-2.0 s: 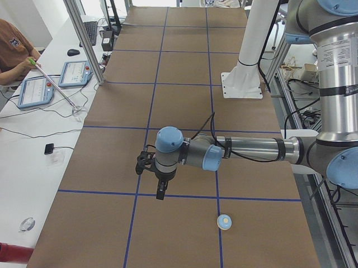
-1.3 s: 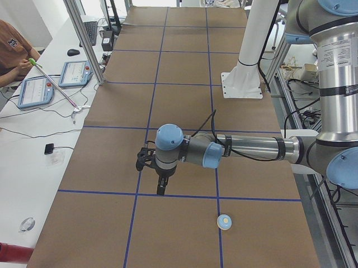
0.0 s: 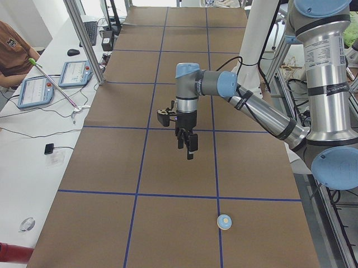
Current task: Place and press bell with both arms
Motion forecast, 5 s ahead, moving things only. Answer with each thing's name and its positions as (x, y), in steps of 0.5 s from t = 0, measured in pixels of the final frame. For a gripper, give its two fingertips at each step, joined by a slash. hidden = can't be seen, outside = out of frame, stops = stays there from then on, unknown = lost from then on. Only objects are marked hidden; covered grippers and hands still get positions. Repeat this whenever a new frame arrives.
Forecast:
light blue bell: (224, 222) (224, 222) (224, 222) (224, 222) (224, 222) (224, 222) (224, 222) (224, 222) (221, 221) (205, 212) (188, 204)
robot's left gripper: (189, 160)/(181, 150) (204, 157)/(189, 153) (226, 169)/(207, 170) (232, 192)/(213, 195) (233, 208)/(215, 212) (230, 212)/(212, 215) (230, 215)/(212, 219) (231, 222)/(213, 225) (231, 224)/(213, 227) (230, 226)/(217, 228) (220, 222)/(206, 223)

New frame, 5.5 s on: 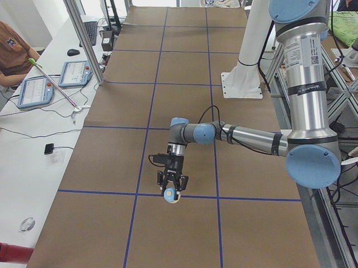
light blue bell: (172, 195) (149, 151) (128, 107) (136, 89) (144, 77) (150, 79) (157, 80) (159, 81) stops
robot's left gripper: (175, 200)/(164, 196) (136, 153)/(131, 146) (125, 110)/(125, 103) (133, 87)/(135, 80) (140, 81)/(143, 74) (149, 83)/(151, 77) (154, 84)/(157, 77) (156, 83)/(159, 76) (155, 82)/(160, 73) (139, 83)/(144, 74) (125, 103)/(131, 94)
robot's right gripper: (177, 2)/outside (175, 1)/outside (175, 1)/outside (174, 2)/outside (174, 2)/outside (174, 3)/outside (174, 3)/outside (174, 3)/outside (173, 2)/outside (166, 7)/(165, 2) (156, 27)/(157, 22)

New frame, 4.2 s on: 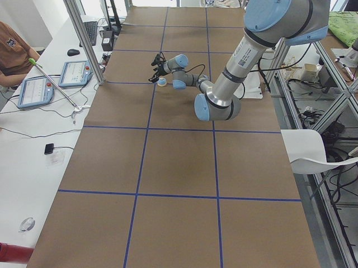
robot's left gripper: (149, 80)/(154, 71) (131, 91)/(136, 81) (125, 115)/(132, 105) (132, 134)/(139, 123) (138, 148)/(146, 135) (141, 153)/(150, 139) (143, 154)/(151, 140) (143, 155)/(151, 141) (144, 155)/(152, 141) stops
robot's right gripper: (171, 3)/outside (162, 15)/(161, 10) (153, 38)/(154, 33) (158, 53)/(158, 52) (160, 67)/(160, 67) (160, 76)/(160, 76) (161, 78)/(161, 78) (161, 79)/(161, 79) (162, 79)/(162, 79) (161, 79)/(161, 79) (159, 72)/(159, 72)

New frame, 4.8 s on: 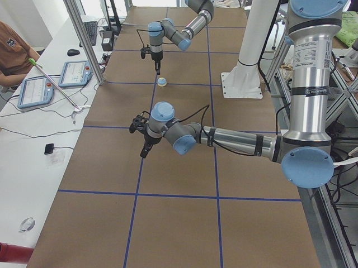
robot's left gripper: (144, 156)/(152, 142) (146, 164)/(154, 149) (145, 189)/(156, 172) (152, 202)/(161, 183) (154, 203)/(163, 183) (158, 204)/(166, 185) (160, 204)/(167, 184) stops
robot's right gripper: (159, 75)/(159, 75) (159, 63)/(159, 60) (161, 39)/(161, 32) (167, 19)/(166, 14) (174, 11)/(172, 6) (176, 9)/(175, 4) (179, 6)/(178, 2) stops

